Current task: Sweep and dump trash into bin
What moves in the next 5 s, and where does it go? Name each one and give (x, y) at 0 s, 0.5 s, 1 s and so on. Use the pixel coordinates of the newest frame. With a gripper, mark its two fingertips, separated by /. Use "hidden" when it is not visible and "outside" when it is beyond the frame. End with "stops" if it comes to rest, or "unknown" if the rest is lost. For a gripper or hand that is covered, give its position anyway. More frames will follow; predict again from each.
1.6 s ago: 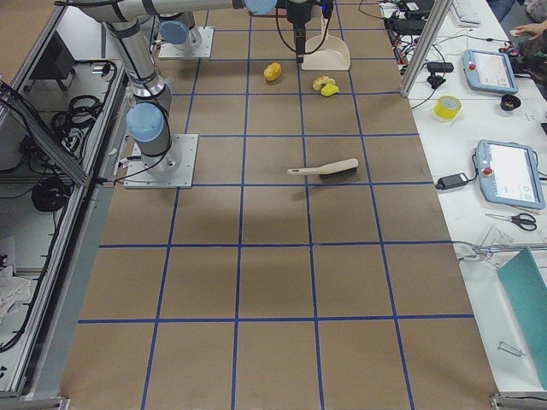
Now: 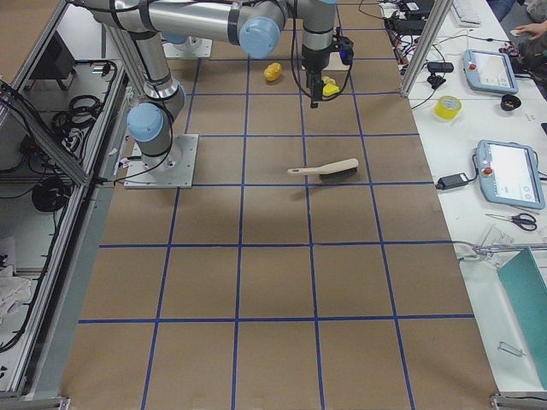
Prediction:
beige hand brush with black bristles: (328, 170) (328, 170) (328, 170) (328, 170) (328, 170) (328, 170) (328, 169) (329, 159) (329, 150) (330, 140) (324, 123)
robot's left gripper: outside/(304, 8) (326, 12)/(311, 19) (336, 16)/(318, 19) (333, 26)/(315, 26) (330, 27)/(314, 27) (328, 27)/(314, 27) (325, 29)/(317, 29) stops
robot's right gripper: (310, 90)/(314, 109) (314, 132)/(322, 152) (308, 150)/(317, 170) (305, 158)/(314, 178) (301, 163)/(309, 181) (299, 166)/(304, 181) (300, 170)/(303, 177) (303, 170)/(305, 176) (306, 164)/(307, 170) (305, 134)/(305, 139) (297, 104)/(297, 109)

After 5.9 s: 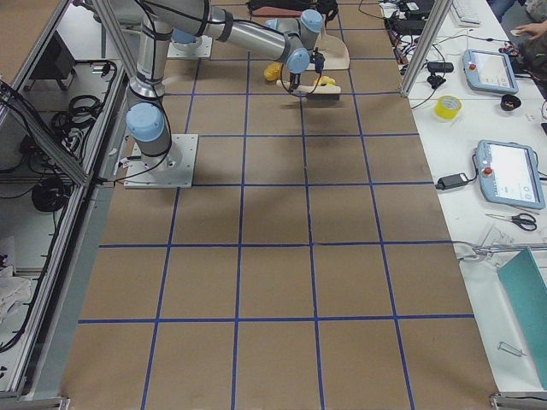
beige hand brush with black bristles: (314, 91) (313, 78) (312, 66) (313, 64) (314, 63) (303, 72) (291, 82) (291, 83) (296, 83) (301, 83) (303, 85)
beige dustpan: (325, 50) (325, 50) (325, 50) (325, 49) (324, 48) (316, 27) (308, 6) hidden hidden hidden hidden
tan croissant-shaped piece: (324, 81) (322, 68) (320, 55) (320, 52) (320, 49) hidden hidden hidden hidden hidden hidden
yellow sponge piece: (329, 86) (328, 72) (326, 57) (326, 55) (326, 52) hidden hidden hidden hidden hidden hidden
robot's left gripper: (324, 29)/(318, 29) (324, 29)/(318, 29) (324, 29)/(318, 29) (324, 29)/(318, 29) (325, 26)/(318, 26) (319, 9)/(313, 9) outside outside outside outside outside
robot's right gripper: (291, 87)/(290, 91) (294, 77)/(293, 81) (292, 59)/(291, 63) (292, 47)/(291, 51) (294, 56)/(293, 59) (286, 67)/(286, 71) (268, 77)/(267, 81) (267, 78)/(266, 81) (275, 79)/(275, 83) (281, 79)/(280, 83) (282, 79)/(280, 83)

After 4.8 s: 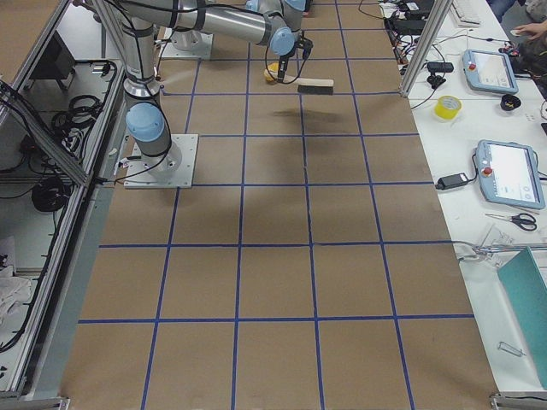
beige hand brush with black bristles: (304, 84) (300, 88) (296, 92) (287, 89) (277, 83) (273, 78) (270, 72) (266, 67) (272, 53) (276, 42) (271, 44)
beige dustpan: hidden hidden (285, 33) (283, 40) (280, 50) stops
orange-yellow potato-shaped lump: (273, 72) (273, 72) (273, 72) (273, 72) (273, 72) (273, 68) (274, 65) (274, 62) (275, 58) (276, 55) (279, 55)
robot's left gripper: outside outside (292, 5)/(286, 3) (288, 22)/(282, 21) (287, 27)/(281, 26) stops
robot's right gripper: (281, 79)/(280, 83) (283, 82)/(282, 86) (275, 86)/(274, 90) (264, 86)/(263, 90) (253, 77)/(252, 80) (248, 73)/(247, 77) (247, 70)/(245, 74) (245, 62)/(243, 65) (252, 46)/(250, 50) (259, 31)/(257, 35) (259, 37)/(256, 41)

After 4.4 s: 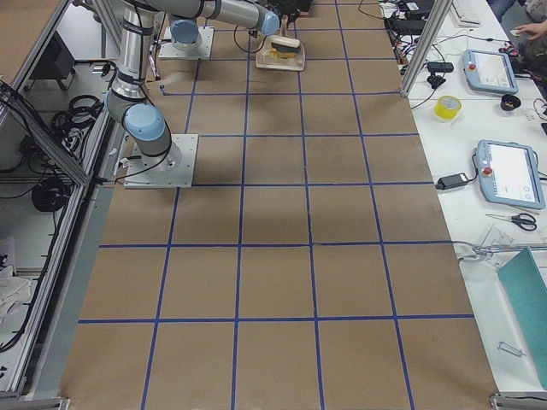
beige hand brush with black bristles: (277, 41) (273, 44) (268, 46) (273, 54) (289, 66) (304, 79) (322, 104) (338, 145) (340, 155) (343, 165) (339, 166)
robot's left gripper: (287, 30)/(281, 29) (288, 30)/(282, 29) (290, 29)/(284, 28) (292, 28)/(286, 28) (296, 27)/(289, 27) (303, 10)/(296, 11) outside outside outside outside outside
robot's right gripper: (257, 34)/(255, 38) (259, 35)/(257, 39) (255, 41)/(253, 44) (242, 40)/(239, 43) (245, 53)/(242, 55) (267, 65)/(265, 68) (298, 99)/(297, 104) (310, 151)/(310, 156) (313, 166)/(314, 171) stops

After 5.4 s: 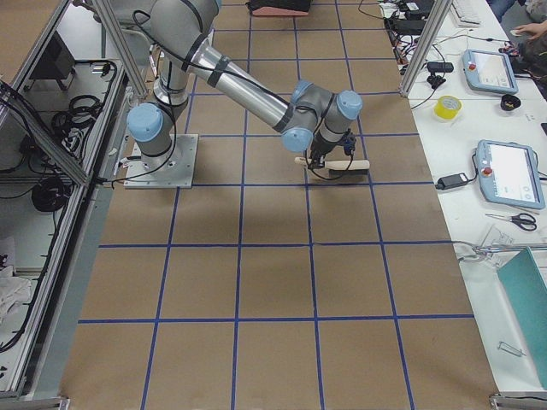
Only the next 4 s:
beige dustpan: hidden hidden hidden (339, 24) (330, 41) (328, 46) (327, 50) stops
robot's left gripper: outside outside outside (332, 10)/(326, 11) (326, 27)/(320, 27) (324, 30)/(318, 30) (333, 20)/(316, 22) outside outside
robot's right gripper: (310, 163)/(310, 169) (309, 164)/(309, 170) (311, 153)/(312, 172) (317, 134)/(319, 153) (325, 99)/(325, 116) (319, 65)/(318, 82) (315, 57)/(314, 75) (314, 58)/(313, 76) (311, 63)/(310, 80)

